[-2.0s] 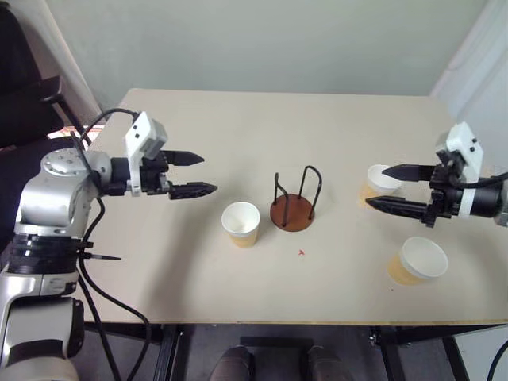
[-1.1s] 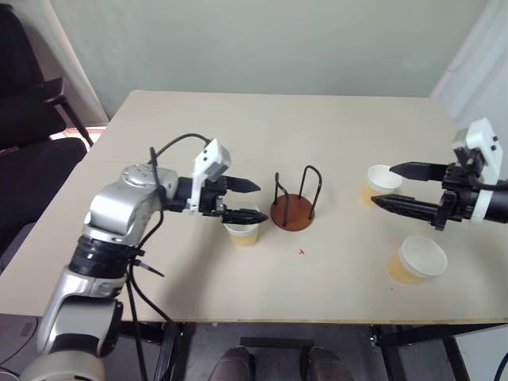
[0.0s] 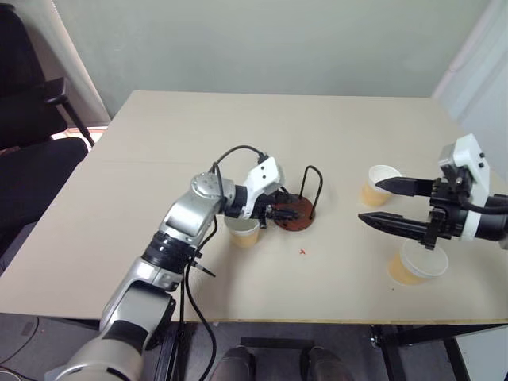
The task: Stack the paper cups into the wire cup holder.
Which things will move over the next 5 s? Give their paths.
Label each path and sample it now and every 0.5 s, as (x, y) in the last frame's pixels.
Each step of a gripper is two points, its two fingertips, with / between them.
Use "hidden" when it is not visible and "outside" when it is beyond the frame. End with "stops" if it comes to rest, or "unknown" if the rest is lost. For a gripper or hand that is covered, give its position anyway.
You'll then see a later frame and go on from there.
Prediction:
wire cup holder with wooden base: (294, 202) (296, 209) (314, 237) (317, 242) stops
yellow and white paper cup: (382, 186) (382, 186) (382, 186) (382, 186) (382, 186) (382, 186) (382, 186) (382, 186) (371, 186) (354, 187) (336, 195)
left gripper: (294, 198)/(299, 215) (303, 208)/(305, 212) (319, 235)/(321, 240) (318, 241)/(321, 256) (314, 244)/(318, 273) (310, 222)/(307, 255) (282, 174)/(283, 206) (264, 158)/(268, 189) (262, 165)/(265, 197) (264, 179)/(263, 212) (265, 190)/(261, 224)
right gripper: (375, 184)/(358, 215) (373, 189)/(356, 220) (395, 190)/(378, 226) (392, 190)/(374, 226) (391, 189)/(372, 225) (387, 186)/(368, 222) (387, 172)/(369, 206) (387, 172)/(375, 204) (374, 181)/(366, 209) (360, 188)/(351, 210) (344, 202)/(337, 217)

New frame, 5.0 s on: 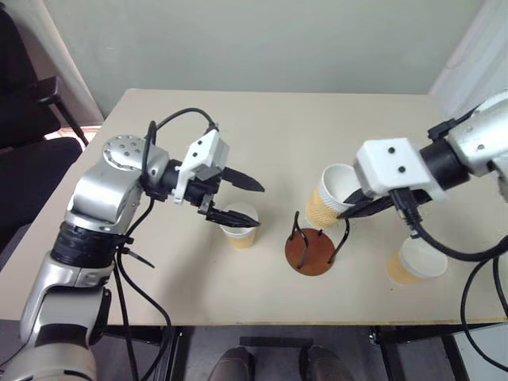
wire cup holder with wooden base: (318, 245) (318, 245) (318, 245) (318, 245) (318, 245) (318, 245) (318, 245) (316, 243) (313, 238) stops
yellow and white paper cup: (336, 195) (314, 233) (314, 233) (314, 233) (315, 233) (319, 234) (319, 234) (318, 234) (313, 231) stops
yellow and white paper cup: (241, 224) (241, 224) (241, 224) (231, 225) (248, 205) (310, 176) (321, 204) (319, 214) (312, 226) (317, 226) (317, 226)
left gripper: (265, 190)/(261, 224) (247, 206)/(240, 240) (233, 228)/(221, 261) (229, 234)/(228, 245) (243, 210)/(248, 222) (299, 178)/(304, 196) (311, 208)/(311, 222) (316, 214)/(308, 229) (330, 190)/(302, 224) (319, 117)/(307, 165) (291, 139)/(283, 180)
right gripper: (344, 202)/(337, 217) (315, 206)/(323, 232) (342, 160)/(341, 186) (346, 173)/(343, 200) (357, 174)/(354, 202) (373, 205)/(372, 235) (389, 200)/(388, 233) (386, 198)/(385, 232) (388, 203)/(386, 234) (401, 213)/(394, 243) (414, 237)/(403, 280)

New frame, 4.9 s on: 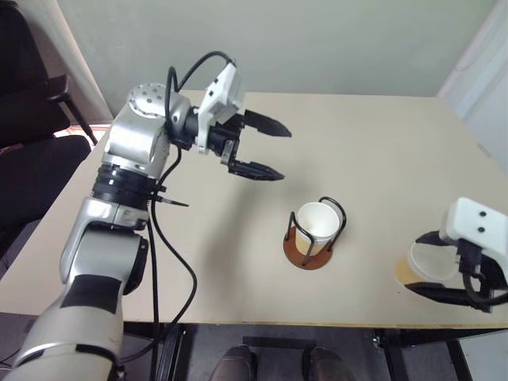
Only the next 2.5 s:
yellow and white paper cup: (425, 264) (416, 235) (406, 206) (371, 186) (331, 201) (317, 218)
left gripper: (292, 136)/(285, 177) (285, 151)/(276, 192) (278, 166)/(267, 206) (273, 181)/(260, 221) (276, 186)/(262, 227) (269, 183)/(257, 223)
right gripper: (415, 240)/(404, 286) (410, 224)/(400, 257) (405, 208)/(396, 228) (376, 197)/(369, 209) (337, 209)/(334, 222) (331, 157)/(326, 183)

